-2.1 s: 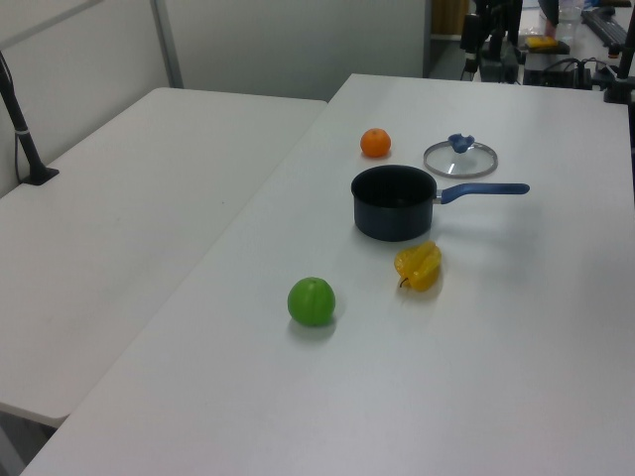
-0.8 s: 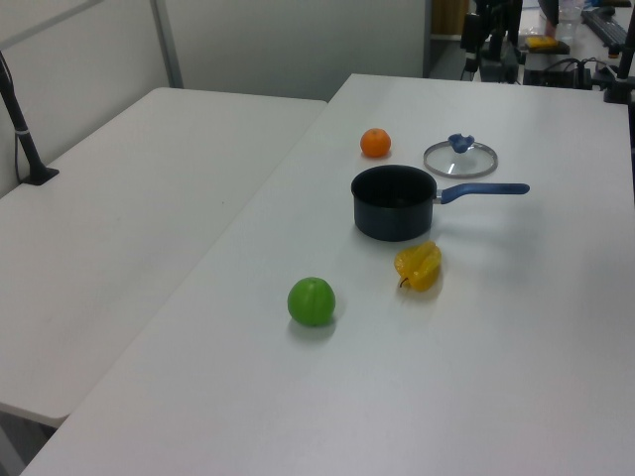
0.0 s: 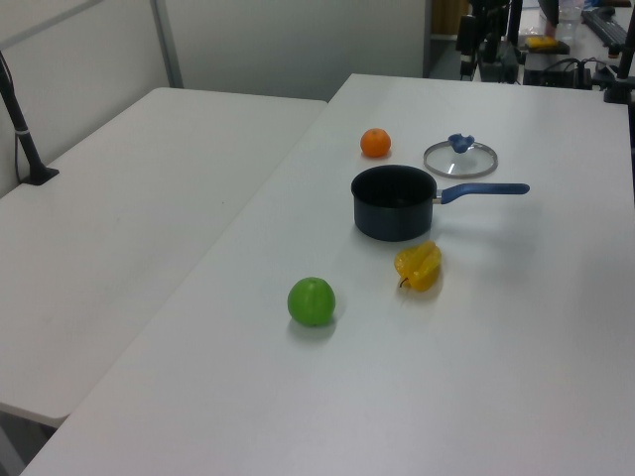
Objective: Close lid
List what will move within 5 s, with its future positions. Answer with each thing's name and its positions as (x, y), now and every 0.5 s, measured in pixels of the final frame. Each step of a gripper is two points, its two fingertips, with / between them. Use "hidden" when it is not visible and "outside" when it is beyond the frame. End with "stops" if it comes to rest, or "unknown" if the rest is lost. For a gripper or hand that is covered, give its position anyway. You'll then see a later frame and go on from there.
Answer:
glass lid with blue knob: (460, 158) (460, 158) (460, 158) (460, 158) (460, 158) (460, 158) (459, 158) (459, 153) (462, 136) (445, 135) (418, 140)
gripper: (487, 64)/(466, 76) (475, 79)/(455, 91) (491, 87)/(474, 99) (502, 99)/(486, 113) (485, 121)/(470, 135) (474, 131)/(460, 146) (468, 137)/(455, 151) (463, 140)/(455, 151) (467, 121)/(458, 131) (446, 106)/(436, 115) (421, 121)/(412, 131)

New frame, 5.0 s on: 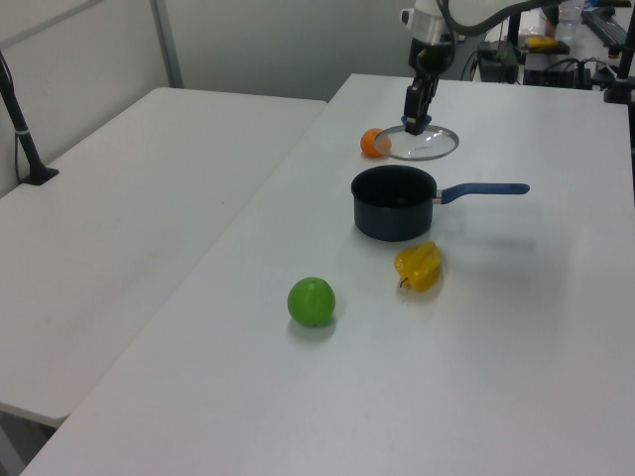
glass lid with blue knob: (417, 140) (405, 162) (398, 178) (396, 178) (393, 180) (386, 177) (388, 178) (394, 180) stops
gripper: (419, 122)/(411, 133) (407, 143)/(399, 155) (399, 159)/(391, 172) (398, 161)/(389, 174) (398, 163)/(390, 177) (388, 158)/(378, 172) (390, 159)/(380, 173) (397, 162)/(387, 176) (400, 163)/(391, 176) (406, 161)/(392, 181) (415, 145)/(400, 167)

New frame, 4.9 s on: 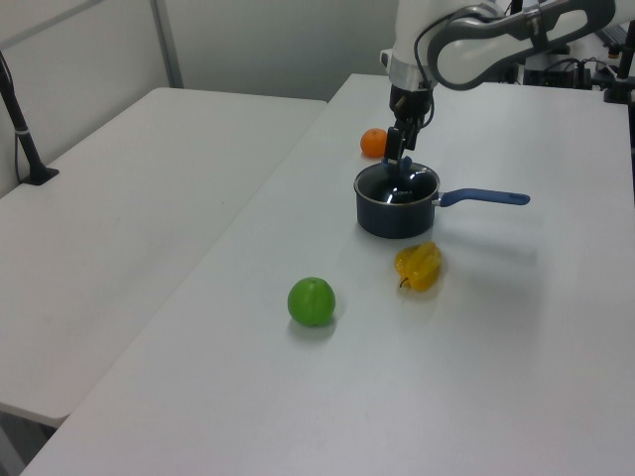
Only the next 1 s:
gripper: (409, 151)/(393, 172) (446, 115)/(430, 135) (488, 68)/(469, 85)

